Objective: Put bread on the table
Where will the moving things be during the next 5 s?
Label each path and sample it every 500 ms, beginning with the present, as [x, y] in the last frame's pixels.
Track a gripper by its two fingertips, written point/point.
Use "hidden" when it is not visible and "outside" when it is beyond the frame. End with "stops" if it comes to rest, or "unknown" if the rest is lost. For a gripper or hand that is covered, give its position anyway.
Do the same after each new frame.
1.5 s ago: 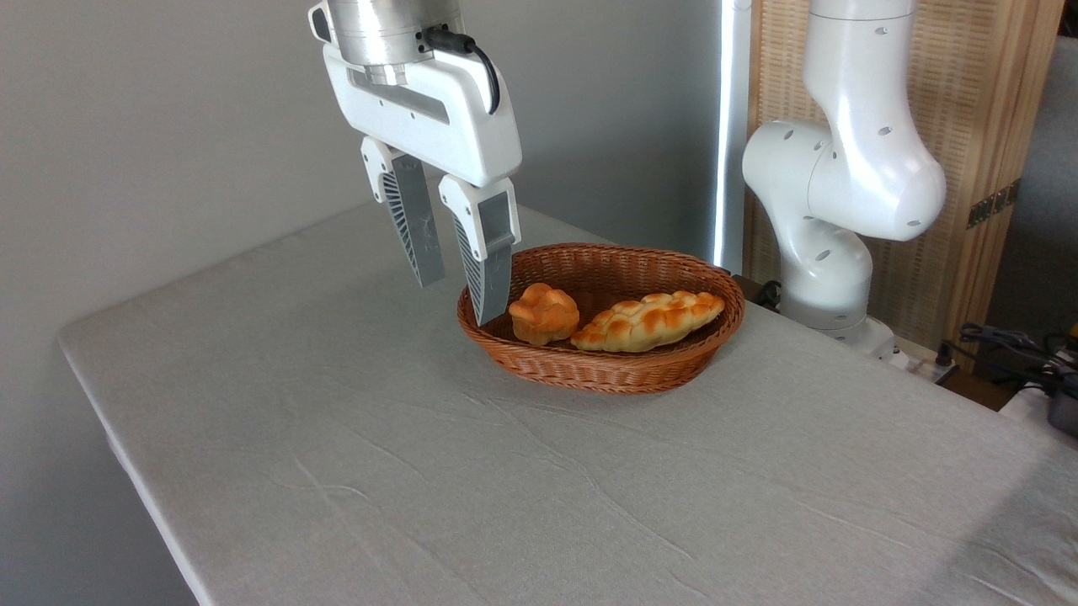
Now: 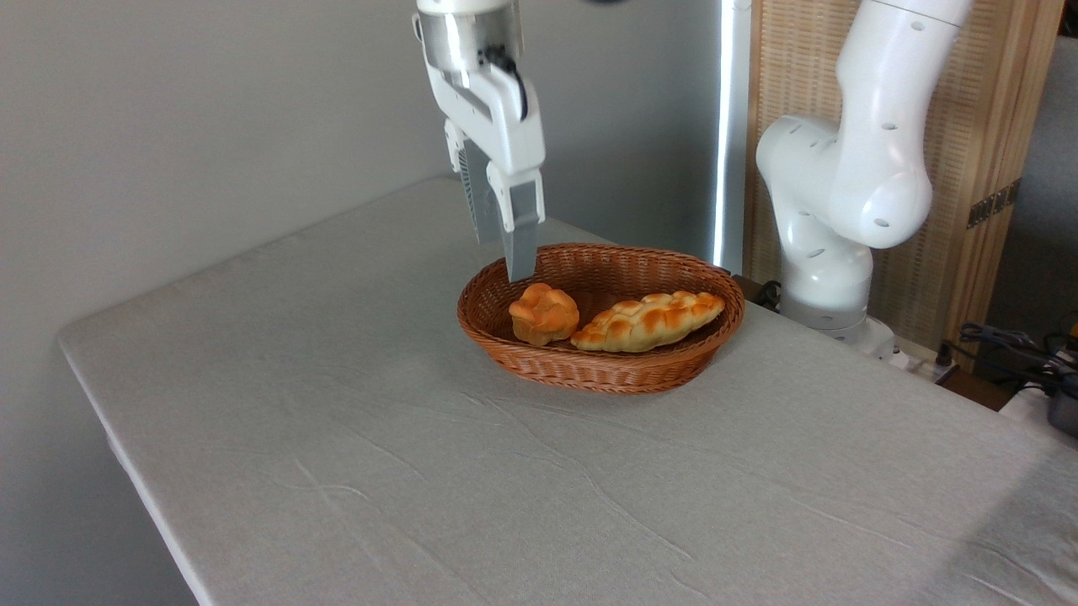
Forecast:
small round bread bun: [544, 315] [545, 315] [547, 316] [549, 316] [551, 316] [553, 315] [540, 298] [485, 286] [427, 323] [387, 380] [389, 399]
robot gripper: [488, 239]/[522, 278] [510, 265]/[539, 301] [532, 291]/[556, 324] [543, 304]/[563, 332] [548, 308]/[563, 330] [552, 313]/[563, 327] [539, 297]/[547, 307] [487, 284]/[495, 295] [431, 306]/[439, 323] [394, 330]/[404, 362] [407, 297]/[433, 331]

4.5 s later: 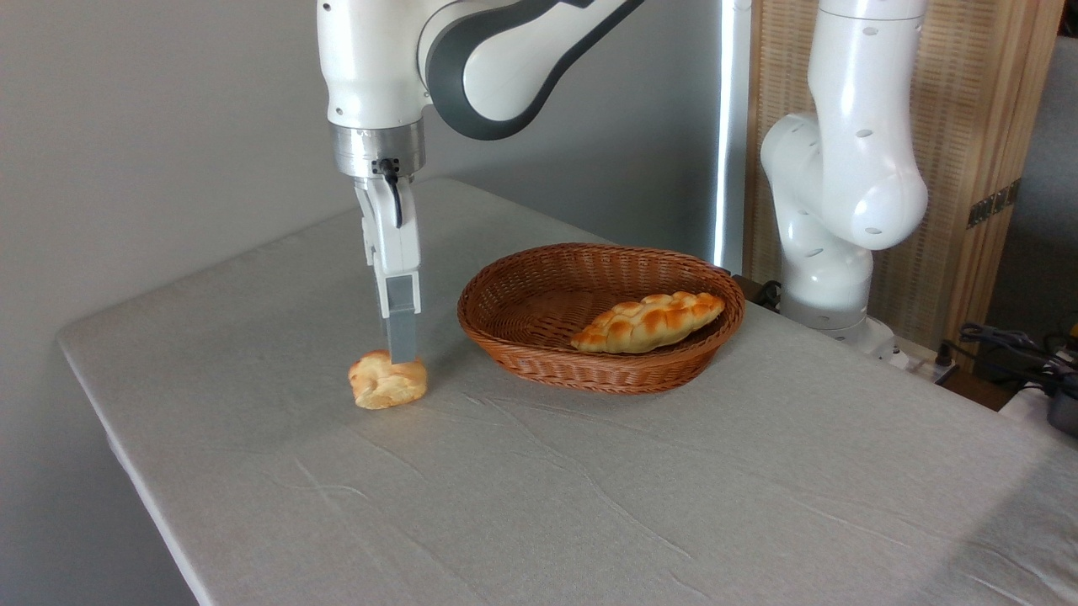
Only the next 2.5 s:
small round bread bun: [387, 380] [389, 399] [390, 417] stops
robot gripper: [394, 330]/[404, 362] [407, 297]/[433, 331] [420, 264]/[461, 301] [417, 262]/[466, 298] [410, 268]/[464, 302] [404, 273]/[463, 305]

